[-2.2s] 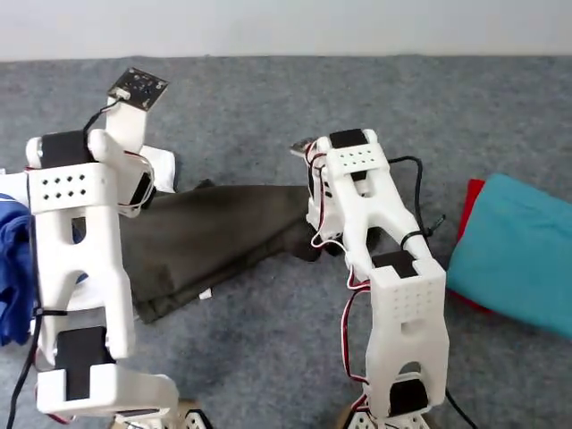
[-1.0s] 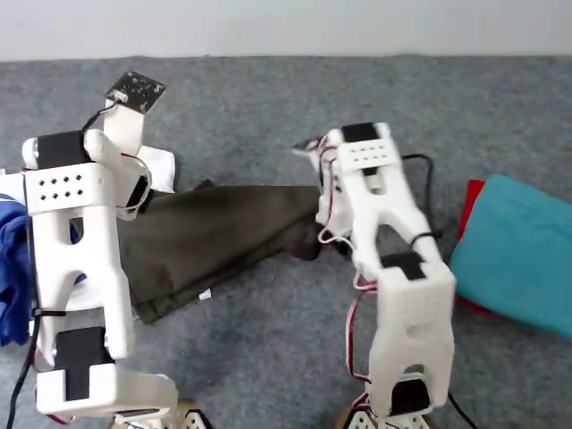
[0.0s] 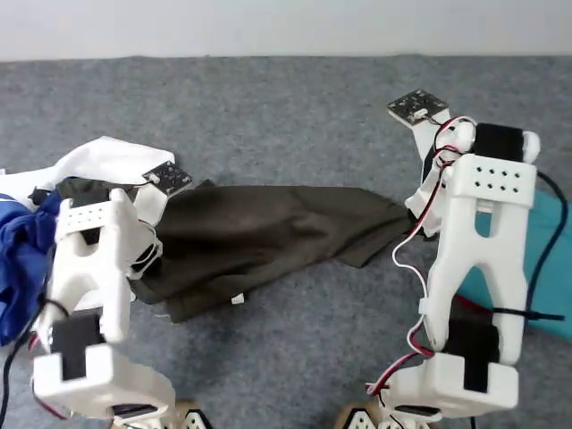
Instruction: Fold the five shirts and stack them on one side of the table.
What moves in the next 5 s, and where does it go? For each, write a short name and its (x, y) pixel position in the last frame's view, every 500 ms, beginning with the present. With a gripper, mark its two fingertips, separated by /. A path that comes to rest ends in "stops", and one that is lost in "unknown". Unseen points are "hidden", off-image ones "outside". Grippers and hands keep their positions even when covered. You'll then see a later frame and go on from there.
dark olive T-shirt: (231, 235) (233, 235) (235, 235) (238, 234) (244, 231) (261, 230) (290, 226) (295, 206) (314, 241) (321, 293) (329, 272)
left gripper: (130, 273)/(156, 279) (162, 288)/(182, 293) (194, 302)/(208, 308) (206, 296)/(217, 302) (190, 260)/(200, 265) (161, 219)/(170, 223) (128, 183)/(139, 188) (68, 117)/(84, 128) (20, 164)/(36, 172) (16, 208)/(34, 216) (86, 175)/(100, 184)
right gripper: (416, 220)/(426, 223) (425, 219)/(435, 222) (434, 218)/(444, 221) (441, 217)/(450, 220) (444, 215)/(453, 218) (450, 210)/(459, 214) (475, 195)/(485, 198) (550, 142)/(566, 137) (564, 184)/(570, 177) (567, 230)/(570, 223) (548, 150)/(557, 144)

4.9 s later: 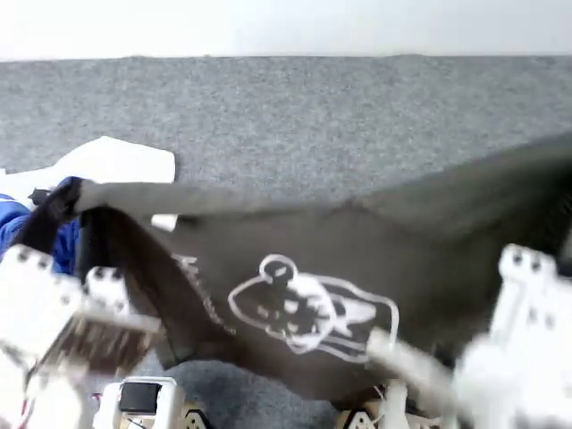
dark olive T-shirt: (333, 281) (313, 240) (304, 225) (301, 236) (298, 252) (296, 269) (295, 273) stops
left gripper: (74, 185)/(89, 194) (133, 136)/(144, 145) (152, 94)/(162, 102) (158, 139)/(167, 145) (164, 187)/(173, 192) (166, 229)/(175, 233) (161, 254)/(170, 258) (155, 277)/(168, 281) (147, 274)/(168, 281) (133, 229)/(156, 233) (159, 229)/(182, 231)
right gripper: (563, 165)/(570, 160) (487, 89)/(500, 81) (450, 63)/(462, 60) (429, 79)/(441, 73) (410, 135)/(421, 130) (399, 224)/(410, 223) (396, 273)/(407, 274) (394, 313)/(404, 315) (394, 308)/(409, 311) (399, 286)/(418, 287) (394, 252)/(416, 251)

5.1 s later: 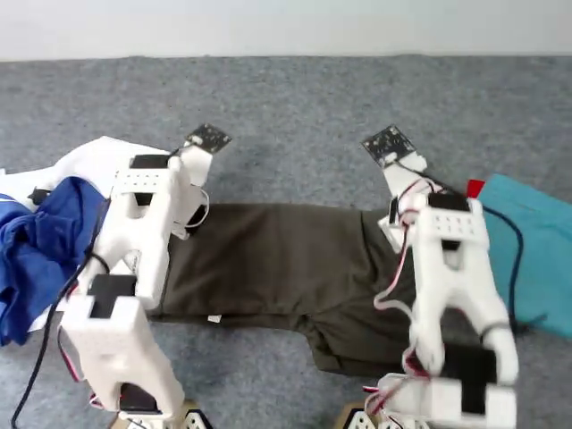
dark olive T-shirt: (294, 277) (299, 275) (299, 275) (299, 275) (299, 275) (299, 275) (299, 273) (291, 263) (285, 257) (280, 254) (279, 253)
left gripper: (166, 231)/(189, 232) (164, 228)/(177, 229) (226, 248)/(245, 253) (283, 271)/(305, 281) (315, 308)/(337, 320) (347, 344)/(368, 360) (366, 338)/(374, 342) (362, 294)/(371, 298) (335, 266)/(344, 271) (311, 241)/(323, 247) (292, 220)/(310, 229)
right gripper: (393, 245)/(415, 243) (418, 231)/(437, 232) (445, 235)/(464, 239) (472, 242)/(492, 248) (506, 262)/(523, 271) (539, 282)/(554, 293) stops

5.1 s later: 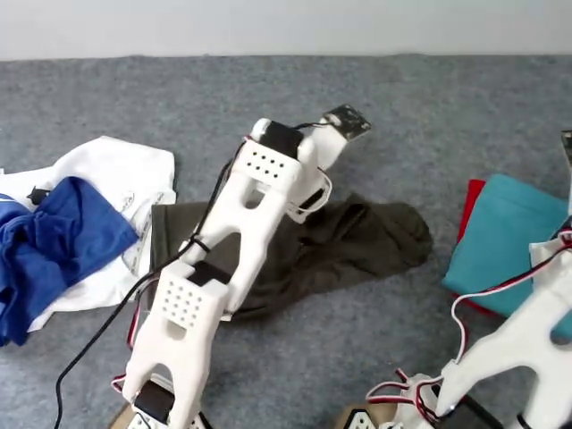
dark olive T-shirt: (279, 253) (279, 253) (279, 253) (279, 254) (280, 255) (282, 256) (284, 258) (286, 258) stops
left gripper: (288, 216)/(307, 225) (281, 222)/(301, 231) (284, 232)/(305, 241) (303, 248)/(322, 257) (299, 247)/(318, 256) (280, 234)/(300, 243) (257, 222)/(277, 230) (212, 212)/(233, 218) (168, 202)/(189, 207) (153, 229)/(182, 234) (154, 260)/(188, 266)
right gripper: (538, 282)/(553, 292) (534, 279)/(549, 289) (523, 275)/(540, 286) (504, 272)/(521, 282) (475, 264)/(494, 272) (439, 254)/(460, 259) (409, 248)/(431, 251) (400, 261)/(423, 264) (390, 275)/(414, 276) (410, 276)/(433, 279) (457, 282)/(477, 289)

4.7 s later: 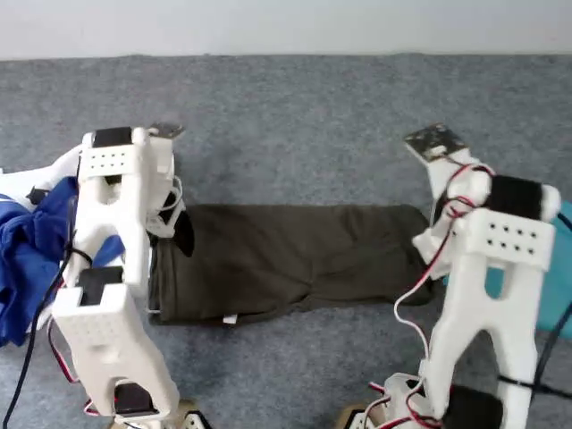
dark olive T-shirt: (289, 259) (289, 259) (305, 257) (321, 255) (342, 253) (354, 251) (356, 251) (356, 252) (356, 254) (355, 258) (354, 265)
left gripper: (156, 249)/(189, 256) (154, 267)/(188, 273) (202, 261)/(226, 267) (251, 255)/(265, 260) (327, 253)/(336, 257) (381, 247)/(390, 252) (348, 211)/(363, 219) (342, 233)/(359, 243) (368, 286)/(383, 295) (349, 274)/(366, 283) (345, 299)/(360, 307)
right gripper: (426, 273)/(448, 278) (477, 287)/(496, 296) (494, 297)/(511, 307) (510, 306)/(527, 317) (517, 310)/(533, 322) (517, 310)/(533, 322) (514, 312)/(531, 323) (514, 314)/(530, 325) (516, 315)/(532, 327) stops

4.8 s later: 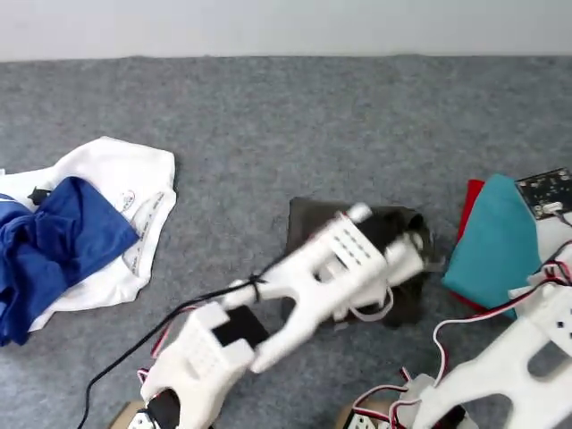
left gripper: (345, 308)/(360, 316) (344, 286)/(360, 294) (236, 192)/(255, 199) (143, 204)/(162, 208) (115, 212)/(134, 216) (115, 213)/(133, 216) stops
right gripper: (519, 317)/(535, 329) (519, 317)/(535, 329) (448, 288)/(467, 295) (417, 254)/(440, 258) (401, 241)/(427, 243) (398, 229)/(422, 231) (401, 215)/(420, 216) (393, 223)/(419, 224) (392, 250)/(425, 252) (404, 271)/(437, 275) (395, 259)/(433, 263)

